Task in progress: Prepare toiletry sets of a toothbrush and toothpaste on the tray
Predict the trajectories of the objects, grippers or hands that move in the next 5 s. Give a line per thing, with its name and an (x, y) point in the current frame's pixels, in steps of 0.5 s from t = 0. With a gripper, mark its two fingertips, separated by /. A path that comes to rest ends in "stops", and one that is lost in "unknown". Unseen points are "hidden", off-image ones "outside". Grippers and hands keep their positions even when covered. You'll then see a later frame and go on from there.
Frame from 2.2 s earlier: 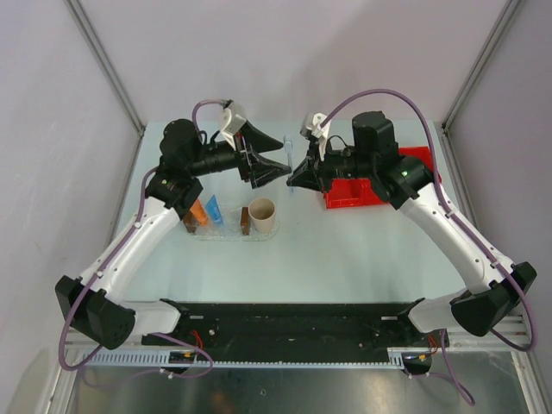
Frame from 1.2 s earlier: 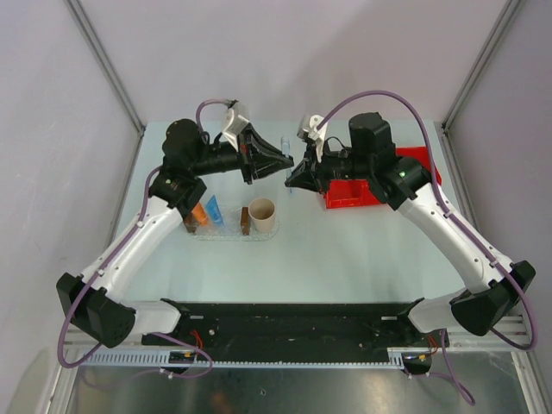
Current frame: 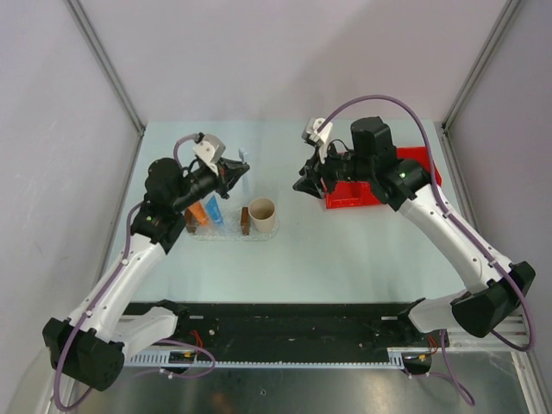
light blue toothbrush: (245, 173) (230, 187) (226, 190) (226, 193) (228, 194) (231, 195) (231, 196) stops
robot's left gripper: (248, 165)/(248, 165) (231, 179)/(231, 179) (226, 181)/(226, 181) (227, 185)/(227, 185) (230, 186)/(230, 186) (232, 187)/(232, 187) (232, 189)/(232, 189) (231, 191)/(231, 191) (231, 191)/(231, 191) (232, 194)/(232, 194) (234, 196)/(234, 196)
robot's right gripper: (294, 186)/(300, 173) (306, 181)/(312, 170) stops

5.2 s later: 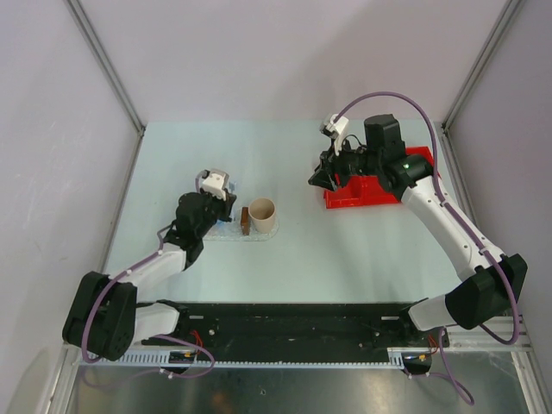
robot's left gripper: (234, 195)/(234, 195) (235, 195)/(235, 195) (234, 194)/(237, 195) (232, 194)/(238, 196) (231, 195)/(238, 197) (230, 194)/(238, 196) (228, 190)/(238, 194) (226, 187)/(238, 191) (224, 185)/(238, 190) (220, 182)/(237, 188) (216, 175)/(234, 181)

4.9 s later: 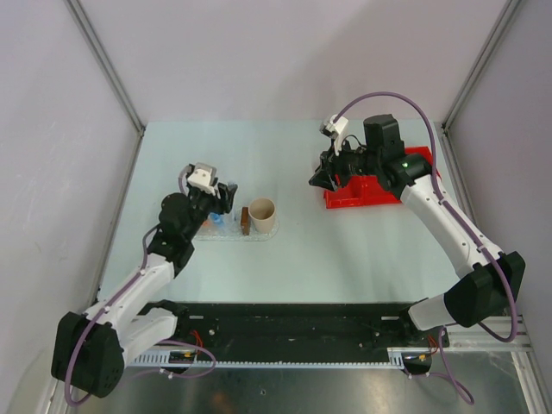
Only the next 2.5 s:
robot's left gripper: (218, 178)/(236, 184) (207, 163)/(233, 171) (189, 141)/(222, 148) (150, 132)/(188, 134) (136, 137)/(175, 137) (136, 153)/(175, 153)
robot's right gripper: (310, 181)/(316, 172) (310, 181)/(316, 172) (321, 174)/(332, 160) (366, 151)/(391, 136) (399, 129)/(430, 122) (406, 145)/(439, 142)

